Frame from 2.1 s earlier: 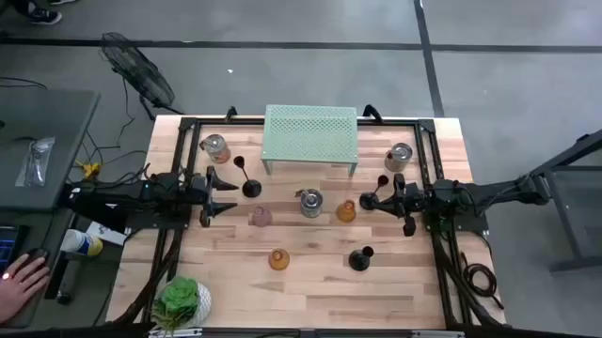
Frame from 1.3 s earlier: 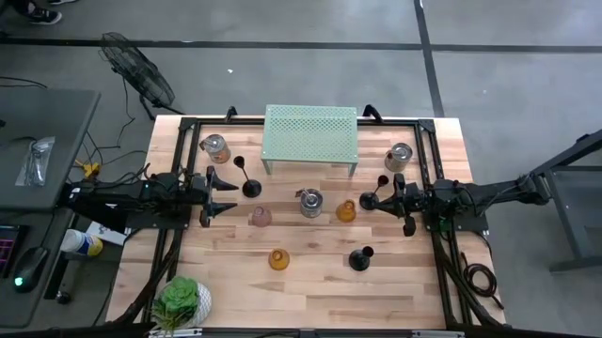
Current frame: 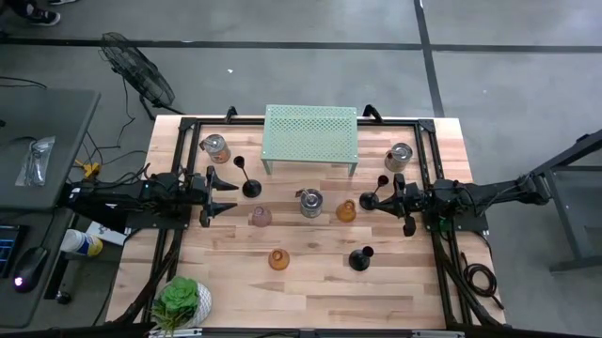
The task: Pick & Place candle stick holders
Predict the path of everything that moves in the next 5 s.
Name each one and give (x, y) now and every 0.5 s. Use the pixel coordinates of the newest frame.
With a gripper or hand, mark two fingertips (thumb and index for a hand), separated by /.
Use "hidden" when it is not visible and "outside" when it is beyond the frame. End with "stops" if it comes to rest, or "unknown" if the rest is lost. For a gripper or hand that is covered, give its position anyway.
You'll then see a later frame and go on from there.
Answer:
robot's right gripper: (374, 207)/(374, 207) (374, 207)/(374, 207) (374, 205)/(374, 205) (374, 205)/(374, 205) (376, 205)/(376, 205) (395, 200)/(395, 200) (397, 170)/(397, 170) (404, 148)/(404, 147) (406, 150)/(413, 148) (403, 147)/(419, 142) (397, 146)/(421, 141)

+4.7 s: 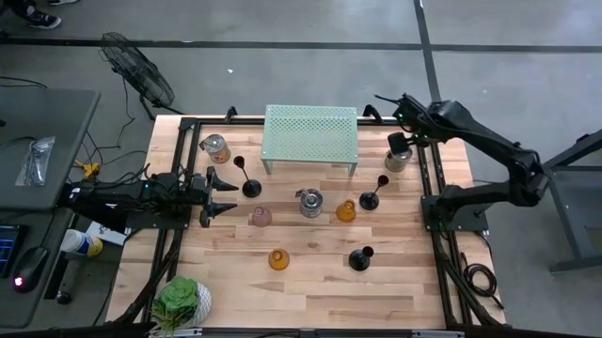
silver metal cup with handle: (398, 157) (398, 157) (398, 157) (398, 157) (398, 157) (397, 158) (396, 159) (395, 160) (395, 149) (388, 132) (373, 115)
human hand: outside outside outside outside (412, 336)/(432, 324) (411, 336)/(432, 325) (411, 336)/(433, 325) (410, 336)/(434, 326) (423, 336)/(446, 332) (432, 336)/(456, 334) (416, 336)/(443, 328)
robot's right gripper: (402, 145)/(423, 139) (393, 150)/(416, 149) (391, 149)/(414, 150) (388, 154)/(410, 154) (386, 155)/(407, 156) (386, 155)/(407, 156) (386, 156)/(406, 157) (387, 156)/(406, 157) (387, 150)/(407, 152) (383, 126)/(403, 128) (369, 108)/(390, 108)

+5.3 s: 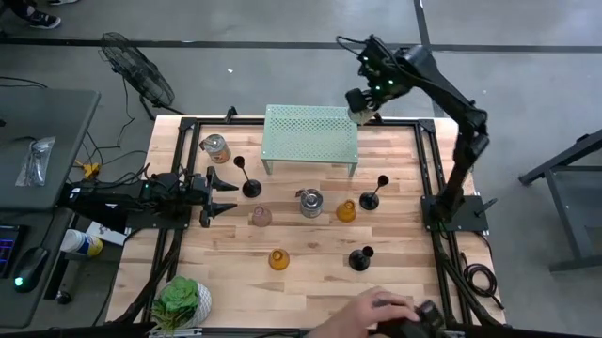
silver metal cup with handle: (363, 110) (352, 114) (346, 111) (345, 115) (345, 115) (346, 115) (344, 114) (341, 113) (342, 112) (342, 112) hidden
human hand: (386, 336)/(417, 318) (363, 333)/(384, 309) (360, 325)/(376, 299) (354, 319)/(369, 293) (352, 317)/(367, 291) (351, 315)/(365, 290) (355, 320)/(369, 294) (359, 327)/(374, 300) (360, 335)/(384, 318) outside outside
robot's right gripper: (356, 108)/(374, 101) (346, 115)/(361, 102) (340, 108)/(360, 105) (337, 110)/(356, 108) (337, 111)/(357, 108) (336, 111)/(357, 107) (331, 108)/(352, 105) (334, 104)/(355, 100) (340, 111)/(360, 104) (344, 140)/(353, 118) (338, 178)/(335, 152)

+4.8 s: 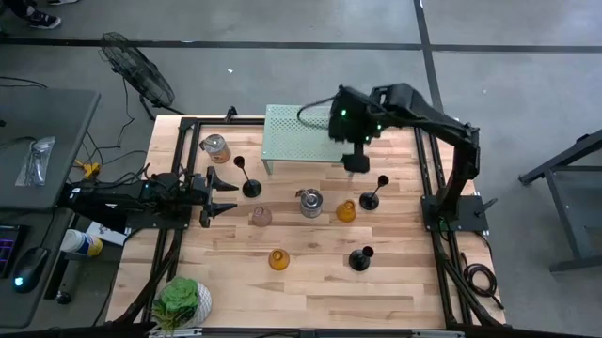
robot's right gripper: (342, 163)/(341, 137) (337, 202)/(341, 178) (315, 195)/(335, 184) (303, 199)/(325, 193) (301, 198)/(324, 194) (299, 203)/(321, 199) (297, 204)/(319, 200) (297, 201)/(319, 198) (299, 201)/(319, 198) (299, 203)/(319, 199) (300, 206)/(320, 202)

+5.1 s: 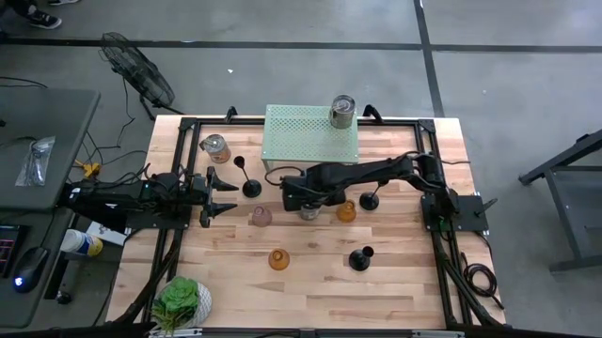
silver metal cup with handle: (309, 206) (307, 185) (305, 164) (314, 133) (313, 125) stops
robot's right gripper: (298, 206)/(318, 202) (293, 195)/(313, 192) (306, 163)/(325, 159) (313, 133)/(332, 129) (308, 125)/(327, 124) (309, 123)/(328, 123) (308, 123)/(327, 123) (307, 122)/(329, 122) (304, 116)/(326, 117) (305, 112)/(326, 108) (302, 148)/(307, 137)

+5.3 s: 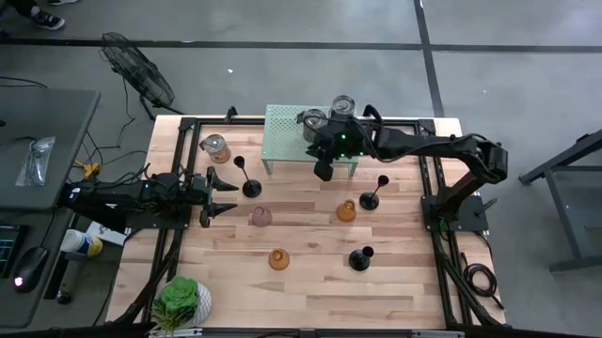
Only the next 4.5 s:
silver metal cup with handle: (314, 125) (314, 125) (314, 121) (315, 115) (314, 109) stops
robot's right gripper: (306, 152)/(307, 150) (310, 143)/(310, 143) (313, 133)/(313, 133) (318, 123)/(318, 123) (317, 115)/(317, 115) (310, 123)/(310, 123) (323, 138)/(323, 138) (342, 157)/(342, 157) (366, 174)/(366, 174) (387, 189)/(387, 189)

